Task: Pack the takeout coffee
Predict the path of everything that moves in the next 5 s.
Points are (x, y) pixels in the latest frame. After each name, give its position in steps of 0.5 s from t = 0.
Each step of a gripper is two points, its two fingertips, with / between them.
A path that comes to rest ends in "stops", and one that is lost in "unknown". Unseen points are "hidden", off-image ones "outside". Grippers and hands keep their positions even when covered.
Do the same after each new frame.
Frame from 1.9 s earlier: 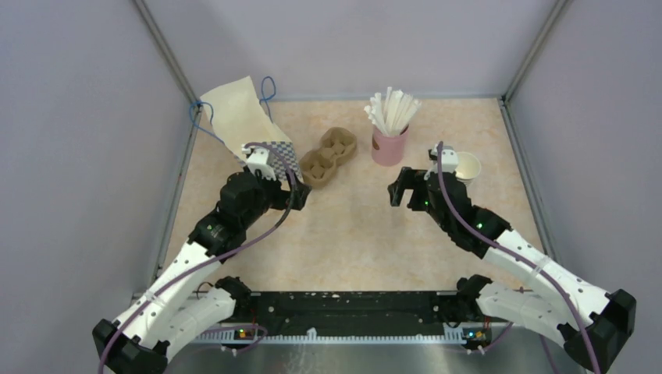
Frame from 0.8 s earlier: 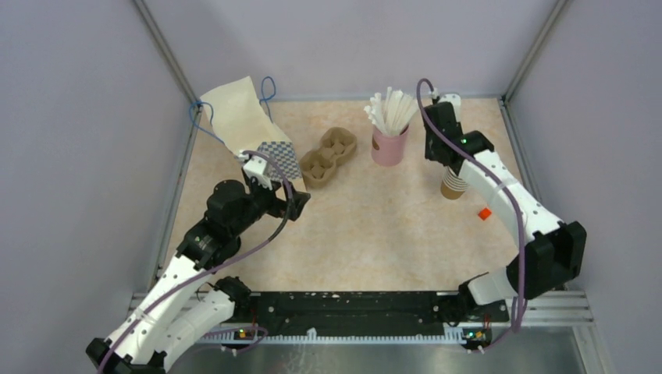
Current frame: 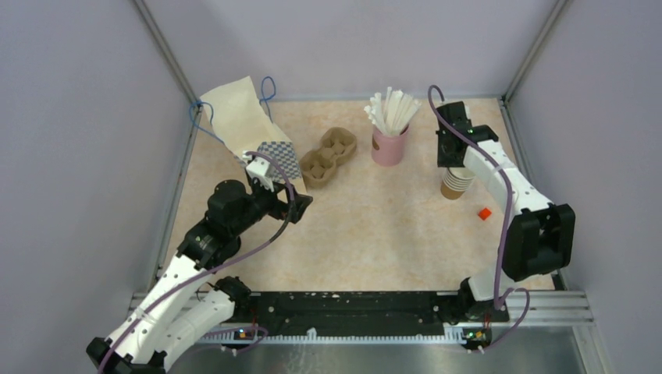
brown paper cup: (458, 175) (459, 175) (460, 176) (461, 175) (466, 169) (473, 140) (395, 183) (379, 209) (373, 221) stops
robot's left gripper: (286, 186)/(311, 197) (286, 186)/(311, 197) (286, 186)/(311, 197) (286, 186)/(311, 197) (286, 186)/(311, 197) (285, 186)/(310, 196) (279, 185)/(306, 194) (268, 185)/(297, 191) (263, 187)/(292, 188) (237, 181)/(265, 167) (215, 214)/(231, 189)
robot's right gripper: (447, 164)/(453, 164) (451, 162)/(453, 162) (451, 166)/(452, 166) (455, 166)/(455, 166) (459, 157)/(460, 157) (466, 129)/(467, 129) (385, 174)/(386, 174) (362, 227)/(362, 226) (358, 222)/(363, 219) (369, 200)/(374, 198) (379, 204)/(384, 202)

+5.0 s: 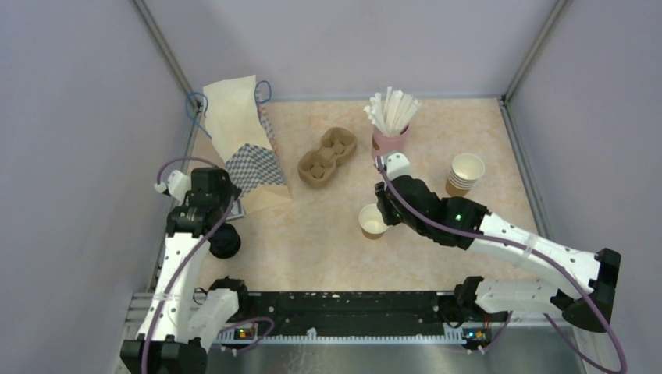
black cup lid: (222, 240) (222, 240) (222, 240) (222, 240) (223, 235) (225, 232) (227, 227) stops
stack of black lids: (223, 241) (223, 241) (223, 241) (223, 241) (224, 237) (226, 234) (228, 229) stops
robot's left gripper: (215, 218)/(231, 192) (201, 240)/(210, 209) (199, 256)/(204, 228) (199, 249)/(203, 231) (205, 247)/(210, 232) (207, 242)/(211, 228) (210, 236)/(210, 233) (209, 233)/(209, 233) (209, 230)/(209, 230) (211, 228)/(211, 228) (209, 224)/(209, 224)
robot's right gripper: (379, 204)/(384, 202) (379, 205)/(384, 202) (376, 212)/(380, 209) (375, 214)/(379, 211) stops

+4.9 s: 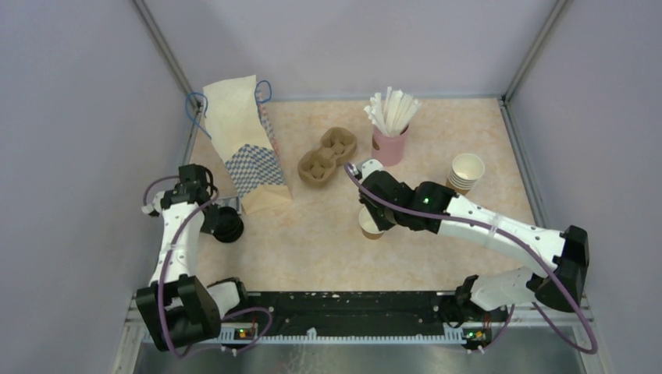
black cup lid: (225, 224) (225, 224) (225, 224) (225, 224) (225, 224) (227, 222) (227, 221) (226, 220) (223, 216) (221, 212) (221, 210)

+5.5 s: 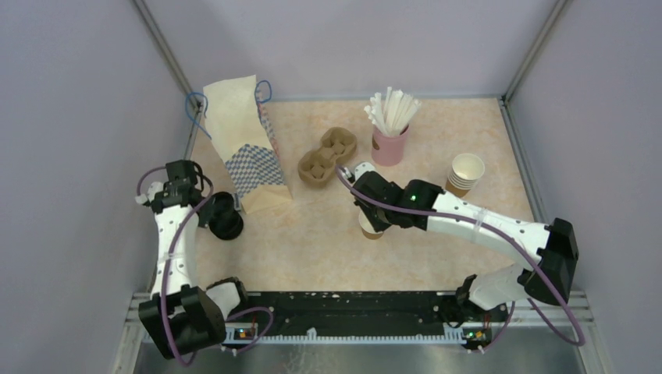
black cup lid: (220, 207) (228, 205) (251, 213) (249, 220) (254, 220) (258, 221) (266, 217) (282, 205) (292, 197) stops
robot's left gripper: (208, 218)/(208, 218) (215, 218)/(215, 218) (238, 224)/(238, 224) (236, 232)/(236, 232) (238, 229)/(238, 229) (245, 227)/(245, 227) (250, 226)/(262, 212) (263, 206)/(271, 201) stops
robot's right gripper: (374, 220)/(378, 218) (344, 215)/(359, 207) (292, 212)/(305, 210) (270, 215)/(280, 215) (261, 211)/(269, 212) (272, 216)/(273, 216) (281, 223)/(281, 223) (303, 195)/(303, 195) stops

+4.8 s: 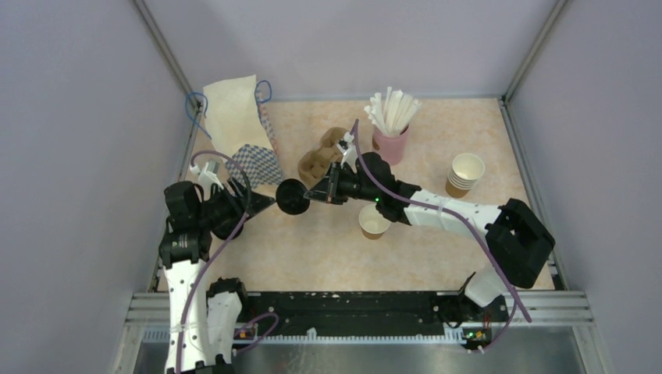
black cup lid: (293, 196) (293, 200) (293, 200) (293, 200) (292, 200) (293, 205) (301, 214) (313, 218) (313, 216) (314, 213) (316, 198)
robot's left gripper: (266, 204)/(274, 199) (267, 203)/(274, 197) (268, 204)/(274, 199) (270, 206)/(276, 201) (266, 207)/(272, 202) (271, 204)/(278, 198) (271, 207)/(278, 201) (249, 198)/(260, 192) (229, 202)/(242, 194) (229, 202)/(242, 193) (268, 196)/(277, 193)
robot's right gripper: (305, 195)/(305, 195) (306, 199)/(306, 199) (306, 198)/(306, 198) (306, 199)/(306, 199) (305, 198)/(305, 198) (304, 205)/(304, 205) (313, 212)/(317, 211) (302, 217)/(309, 213) (301, 224)/(306, 220) (302, 220)/(302, 220) (315, 184)/(315, 184)

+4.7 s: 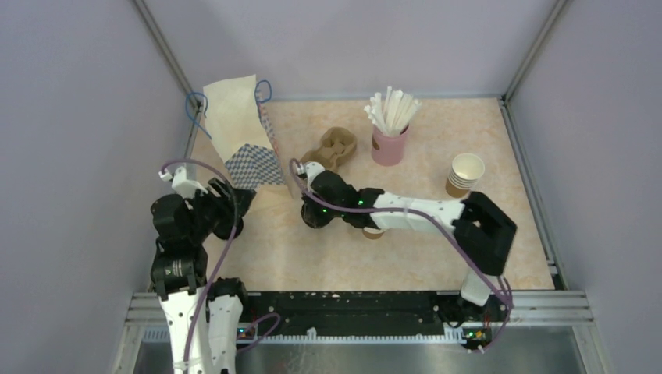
black cup lid: (316, 213) (316, 184) (309, 187) (305, 193) (308, 192) (312, 189) (313, 190) (313, 191) (312, 193) (312, 195) (314, 198)
robot's left gripper: (241, 197)/(254, 190) (276, 194)/(283, 195) (283, 198)/(287, 201) (293, 196)/(298, 201) (303, 194)/(308, 198) (308, 193)/(308, 193) (307, 195)/(307, 195) (307, 196)/(307, 196) (307, 198)/(307, 198) stops
robot's right gripper: (306, 217)/(306, 217) (318, 180)/(318, 180) (311, 183)/(311, 183) (306, 188)/(307, 188) (306, 188)/(307, 188) (306, 188)/(306, 188) (311, 185)/(311, 185) (312, 188)/(314, 188) (306, 198)/(307, 197) (308, 199)/(308, 199) (312, 201)/(312, 201)

